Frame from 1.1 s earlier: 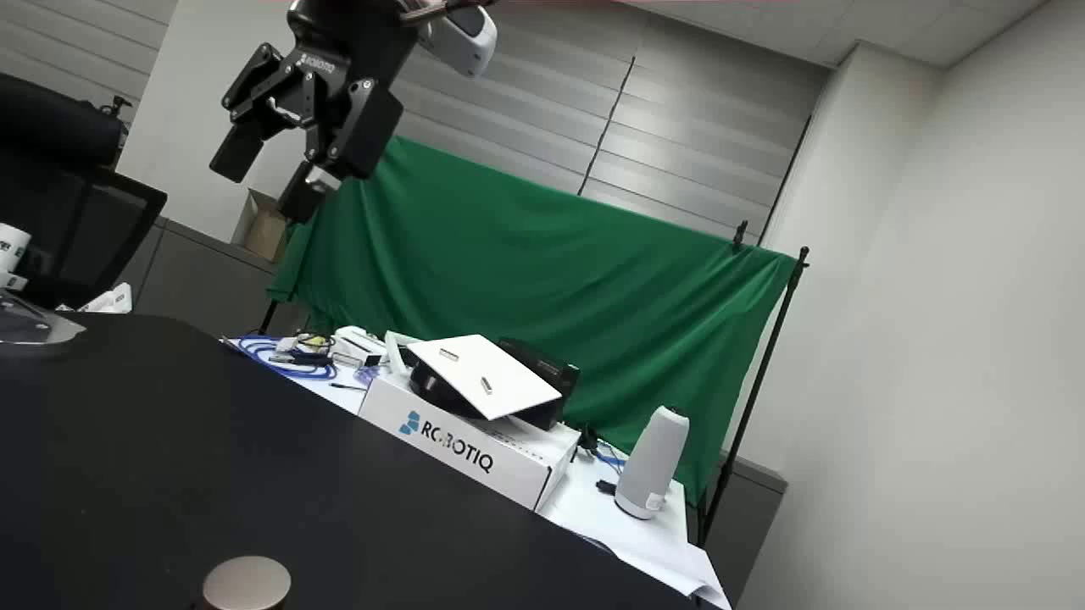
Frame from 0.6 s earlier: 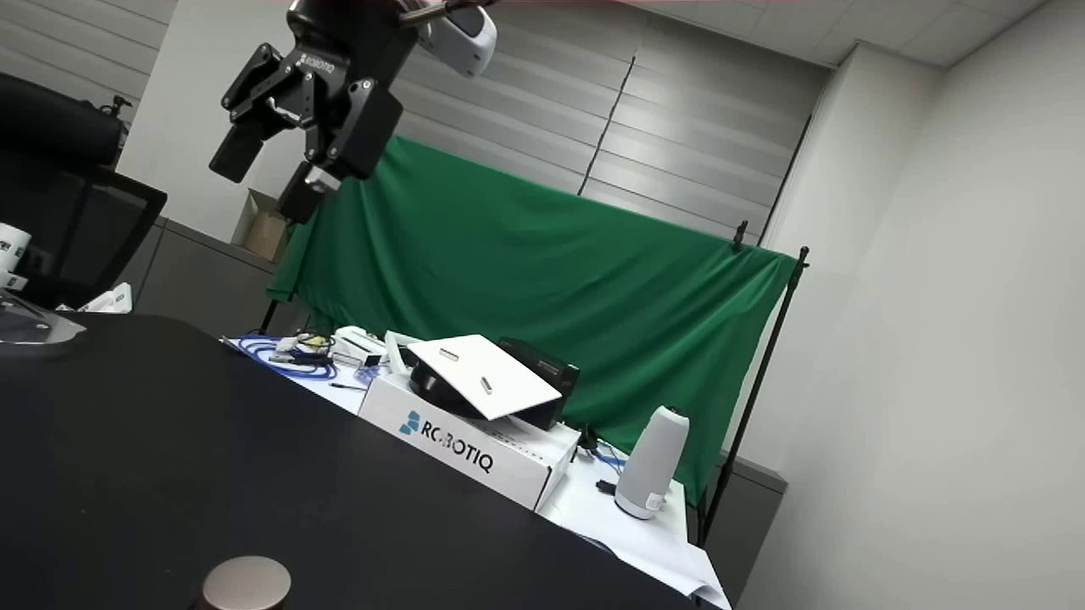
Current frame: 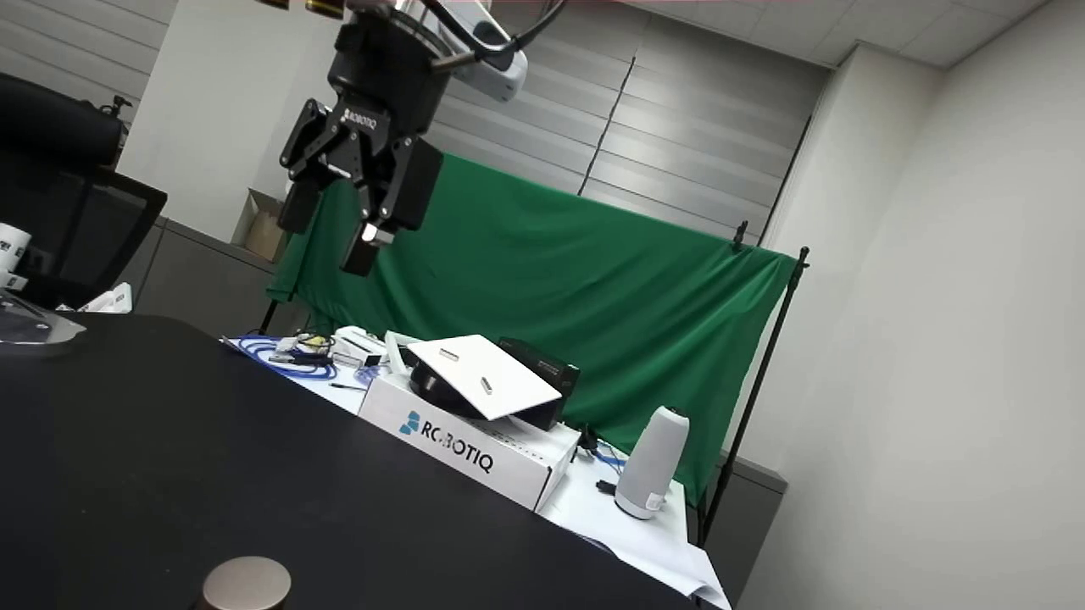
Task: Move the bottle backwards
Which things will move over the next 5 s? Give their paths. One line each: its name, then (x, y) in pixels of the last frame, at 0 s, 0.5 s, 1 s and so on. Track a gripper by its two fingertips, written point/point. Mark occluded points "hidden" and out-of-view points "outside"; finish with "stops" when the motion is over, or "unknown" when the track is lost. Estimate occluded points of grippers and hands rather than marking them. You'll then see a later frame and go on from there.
gripper: (354, 270)/(295, 232) (392, 389)/(335, 338) (419, 472)/(363, 414) (354, 517)/(306, 457) (339, 524)/(292, 464) (311, 552)/(265, 482) (301, 574)/(254, 498) (287, 591)/(237, 515) outside/(224, 539) outside/(229, 570) (281, 588)/(247, 541)

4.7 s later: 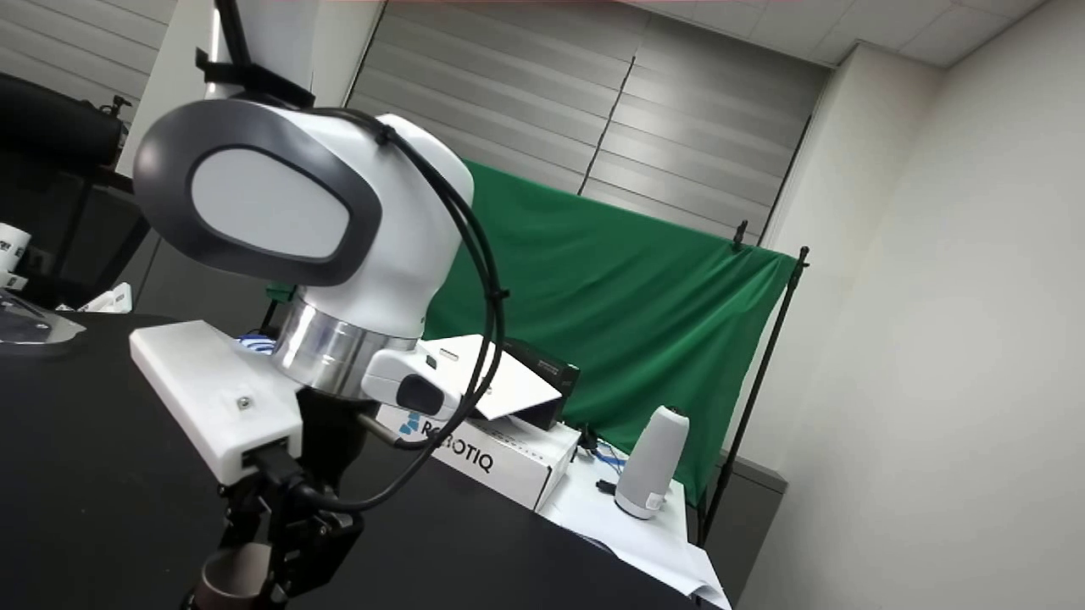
dark bottle with brown cap: (231, 588) (258, 554) (295, 495) (334, 443) (354, 439) (373, 436) (406, 429) (427, 436) (433, 454) (436, 468) (434, 474)
gripper: outside/(232, 566) (302, 544)/(265, 504) (335, 465)/(297, 438) (364, 416)/(329, 396) (361, 419)/(325, 399) (372, 419)/(337, 400) (438, 407)/(406, 391) (450, 421)/(420, 407) (457, 437)/(428, 422) (460, 453)/(432, 437) (459, 462)/(430, 446)

